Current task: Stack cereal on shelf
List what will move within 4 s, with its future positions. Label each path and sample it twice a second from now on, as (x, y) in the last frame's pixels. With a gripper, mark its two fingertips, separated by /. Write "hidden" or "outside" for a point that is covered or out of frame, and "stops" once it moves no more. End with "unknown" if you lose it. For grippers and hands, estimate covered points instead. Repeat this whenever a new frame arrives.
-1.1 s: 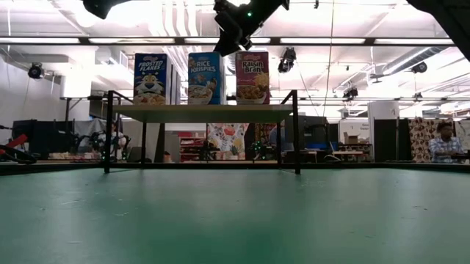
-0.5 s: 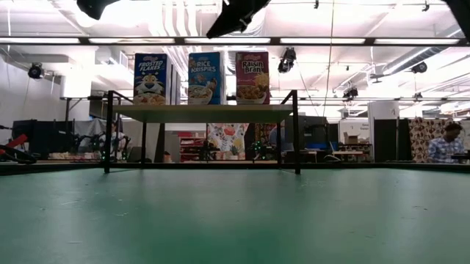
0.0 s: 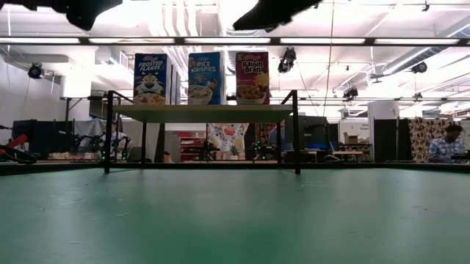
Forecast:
robot's left gripper: outside (115, 10)/outside (109, 14)/(98, 3) (113, 39)/(107, 33) (114, 43)/(110, 37) stops
robot's right gripper: (233, 28)/(233, 28) (287, 13)/(287, 13) (325, 17)/(325, 17) (359, 33)/(359, 33) (369, 37)/(369, 37) (363, 67)/(363, 67) (364, 73)/(364, 73) stops

